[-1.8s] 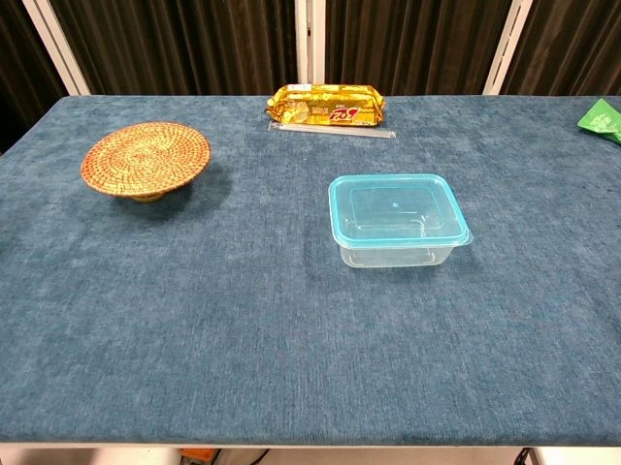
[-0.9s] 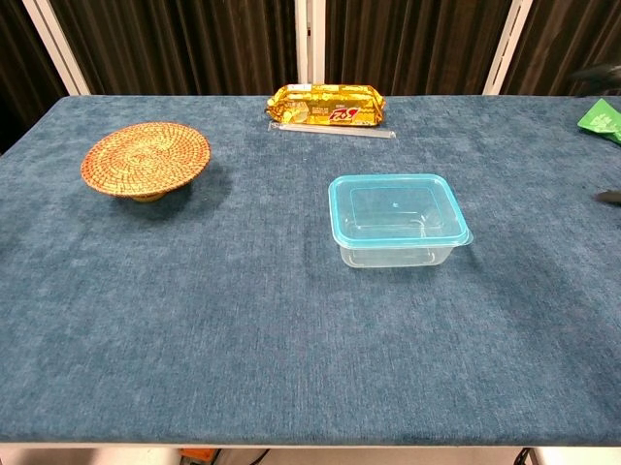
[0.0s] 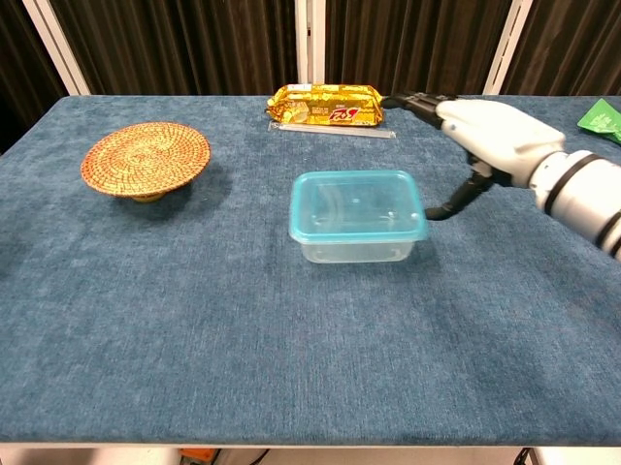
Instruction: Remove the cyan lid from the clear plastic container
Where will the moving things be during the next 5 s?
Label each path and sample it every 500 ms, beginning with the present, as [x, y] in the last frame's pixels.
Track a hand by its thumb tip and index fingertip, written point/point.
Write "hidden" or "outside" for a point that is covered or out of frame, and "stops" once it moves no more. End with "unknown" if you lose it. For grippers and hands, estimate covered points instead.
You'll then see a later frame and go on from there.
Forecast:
cyan plastic lid: [356, 205] [339, 206] [339, 206] [339, 206] [339, 206] [340, 206] [340, 207] [339, 209] [337, 211] [336, 211] [330, 209]
clear plastic container: [356, 220] [338, 220] [338, 220] [338, 220] [338, 220] [339, 220] [339, 222] [338, 223] [337, 224] [336, 225] [330, 224]
left robot hand: outside [0, 150]/[52, 44] [182, 221]/[269, 108] [242, 233]/[312, 131] [294, 245]/[349, 153] [310, 252]/[358, 163] [317, 256]/[361, 169] [317, 258]/[361, 173] [315, 259]/[362, 175] [311, 260]/[362, 175] [307, 259]/[356, 176]
right robot hand: [425, 214]/[381, 103] [443, 194]/[400, 70] [588, 134]/[572, 0] [564, 161]/[526, 22] [545, 184]/[490, 41] [515, 199]/[457, 63] [457, 229]/[398, 102] [421, 247]/[359, 126] [407, 252]/[336, 136] [399, 255]/[319, 144] [390, 250]/[311, 139]

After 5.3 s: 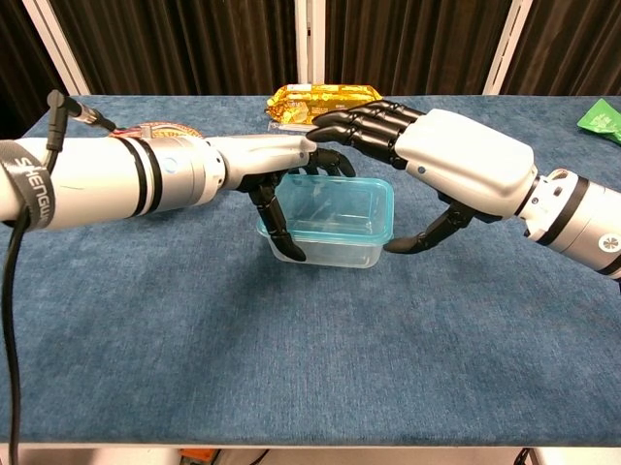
cyan plastic lid: [327, 208] [326, 204] [325, 201] [324, 197] [324, 194] [323, 184] [334, 169] [372, 111] [433, 118] [455, 181] [457, 196]
left robot hand: [305, 259]/[353, 176] [305, 257]/[352, 173] [305, 256]/[351, 171] [305, 255]/[352, 171] [304, 258]/[353, 171] [295, 254]/[349, 160] [274, 230]/[326, 131] [225, 192]/[268, 92] [127, 170]/[158, 62] outside outside
right robot hand: [384, 247]/[307, 136] [383, 234]/[315, 112] [382, 227]/[318, 99] [378, 215]/[319, 84] [379, 198]/[336, 101] [387, 182]/[384, 177] [401, 159]/[397, 154] [441, 91]/[442, 82] [492, 96]/[491, 90] [548, 171]/[516, 75] outside

